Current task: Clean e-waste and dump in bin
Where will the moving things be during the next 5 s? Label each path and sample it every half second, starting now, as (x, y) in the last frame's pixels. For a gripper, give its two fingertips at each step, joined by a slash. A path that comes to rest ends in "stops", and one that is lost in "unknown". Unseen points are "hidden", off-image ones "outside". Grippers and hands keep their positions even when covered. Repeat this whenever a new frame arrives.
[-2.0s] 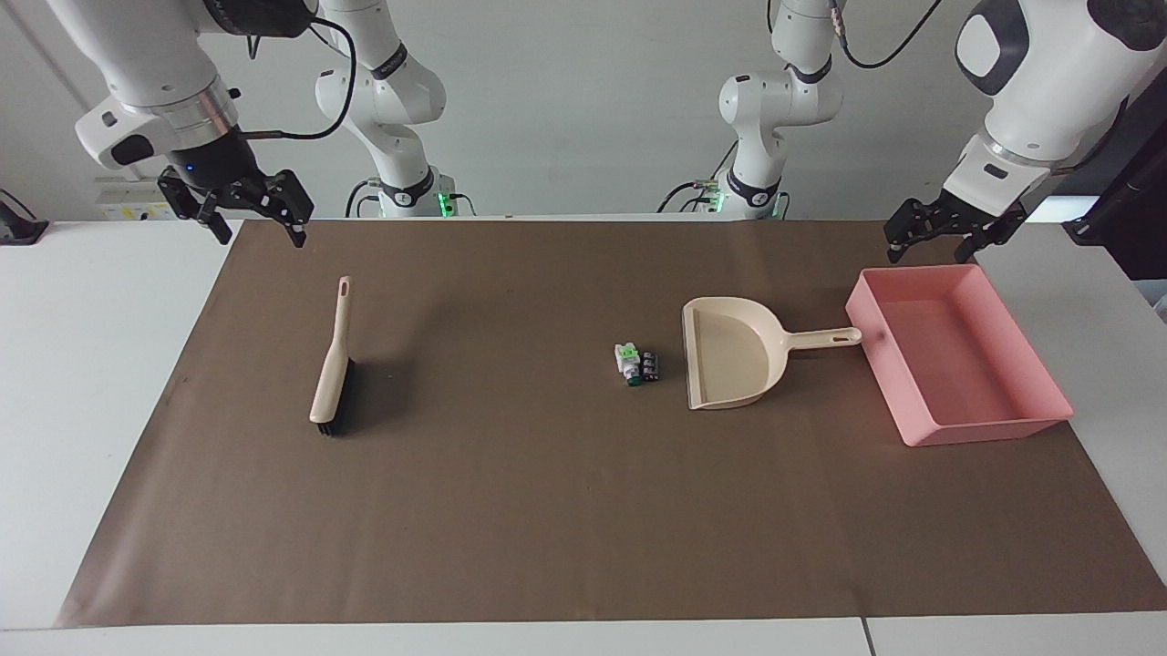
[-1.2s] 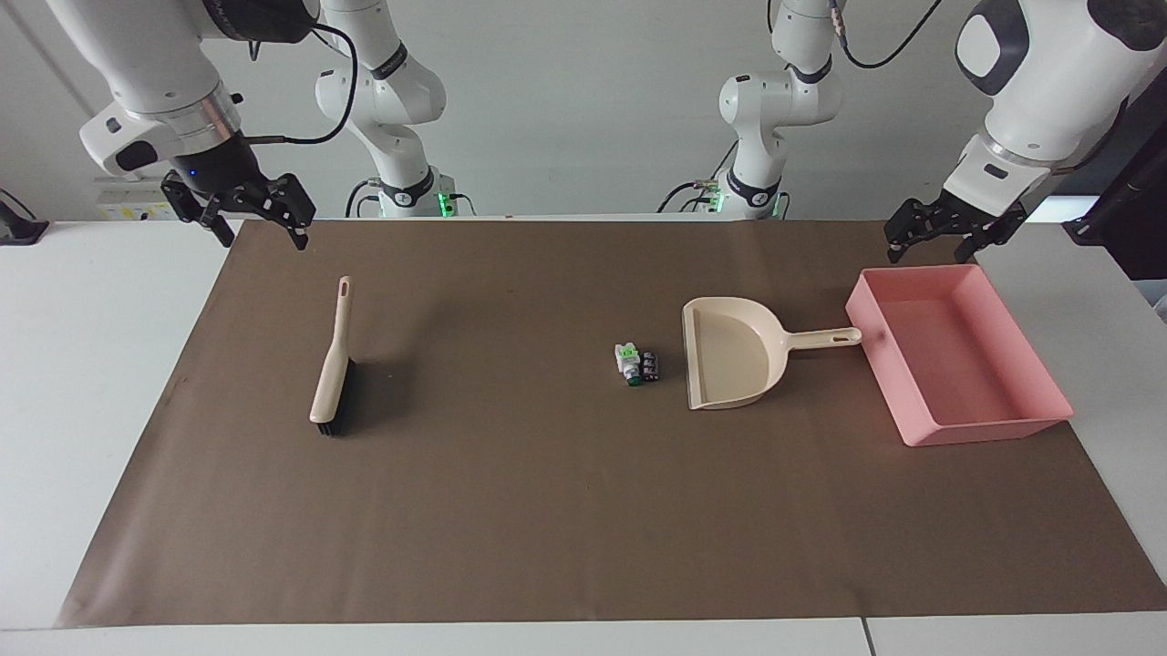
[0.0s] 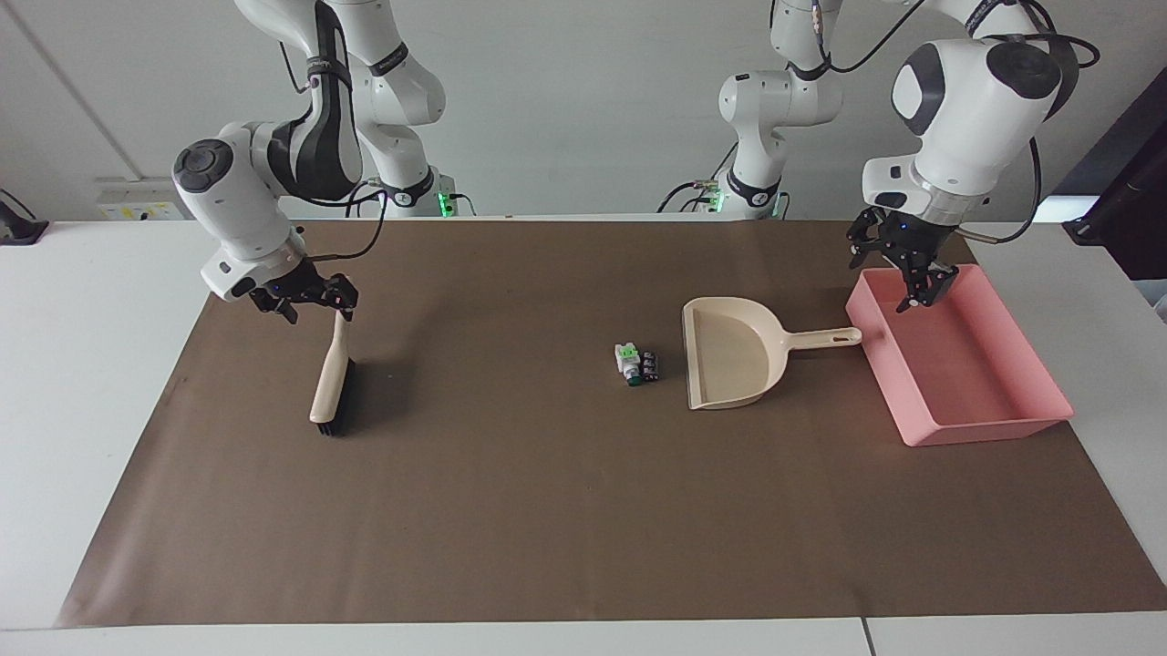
beige hand brush: (334, 368) (334, 368) (334, 368) (334, 368) (347, 364) (374, 355) (447, 340) (518, 336) (573, 337) (597, 344) (616, 340)
robot's left gripper: (862, 265)/(908, 304) (829, 297)/(856, 339) (809, 320)/(826, 360) (804, 323)/(819, 362) (802, 335)/(810, 357) (810, 336)/(816, 350) (811, 330)/(816, 345) (793, 340)/(797, 354) stops
robot's right gripper: (295, 320)/(347, 317) (318, 326)/(364, 324) (323, 325)/(362, 324) (339, 327)/(352, 327) (339, 327)/(352, 326) (363, 305)/(377, 305) (455, 285)/(469, 286) (526, 289)/(539, 290) (569, 288)/(583, 288) (589, 307)/(602, 308) (605, 297)/(618, 297)

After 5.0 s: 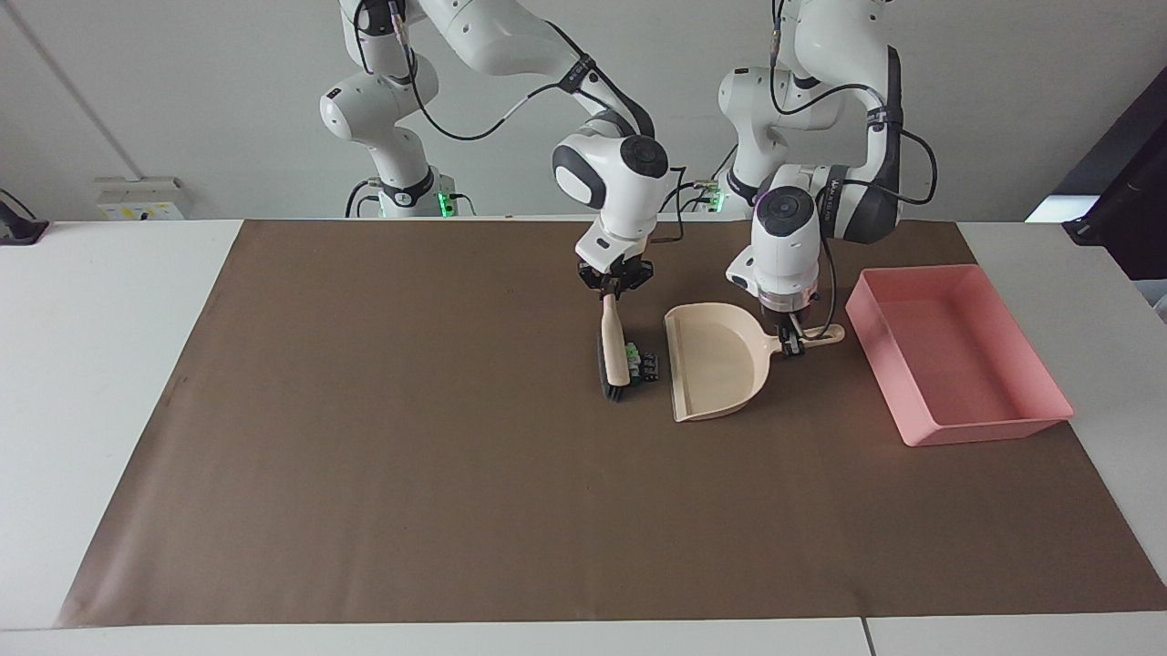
beige hand brush: (613, 341) (665, 336) (701, 337) (664, 314) (470, 346) (338, 369) (308, 373) (315, 375) (323, 373) stops
beige dustpan: (726, 357) (722, 359) (722, 359) (728, 368) (763, 351) (854, 331) (952, 319) (1010, 316) (1038, 321) (1050, 319) (1059, 305)
green and white push-button switch: (631, 363) (690, 358) (707, 362) (708, 366) (741, 349) (836, 329) (931, 318) (980, 314) (954, 318) (897, 321) (897, 321)
black capacitor: (649, 366) (709, 373) (739, 379) (746, 386) (786, 373) (886, 352) (986, 335) (1025, 326) (978, 327) (932, 327) (946, 323)
robot's left gripper: (787, 341)/(791, 356) (783, 341)/(787, 356) (783, 344)/(787, 358) (788, 353)/(793, 367) (823, 341)/(829, 355) (928, 313)/(938, 328) (1030, 287)/(1045, 301) (1094, 279)/(1108, 294) (1129, 283)/(1140, 298) (1143, 268)/(1155, 284) (1161, 241)/outside
robot's right gripper: (603, 298)/(615, 298) (649, 296)/(662, 294) (686, 296)/(698, 293) (650, 267)/(663, 265) (484, 283)/(498, 285) (346, 315)/(360, 316) (311, 323)/(324, 323) (322, 329)/(336, 328) (326, 329)/(339, 328) (325, 330)/(343, 330) (310, 327)/(361, 324)

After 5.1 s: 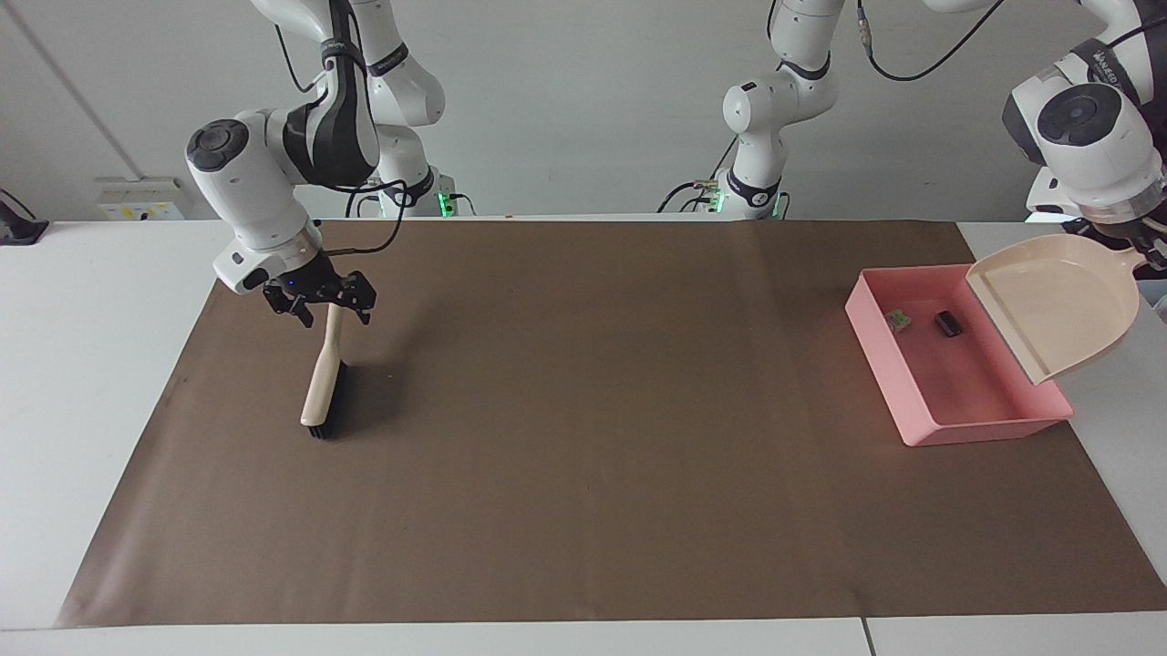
beige dustpan: (1061, 302) (998, 307) (878, 319) (778, 337) (741, 354) stops
robot's left gripper: (1152, 243)/outside (1086, 263)/(1100, 278) (949, 295)/(956, 311) (838, 318)/(843, 334) (801, 342)/(805, 356) (799, 344)/(802, 358) (799, 335)/(805, 358) (840, 288)/(880, 318) (857, 286)/(913, 298) (869, 291)/(927, 292) (901, 248)/(963, 248)
robot's right gripper: (312, 324)/(365, 321) (278, 298)/(342, 297) (213, 243)/(282, 251) (232, 251)/(294, 264) (231, 246)/(294, 258) (236, 240)/(298, 253) stops

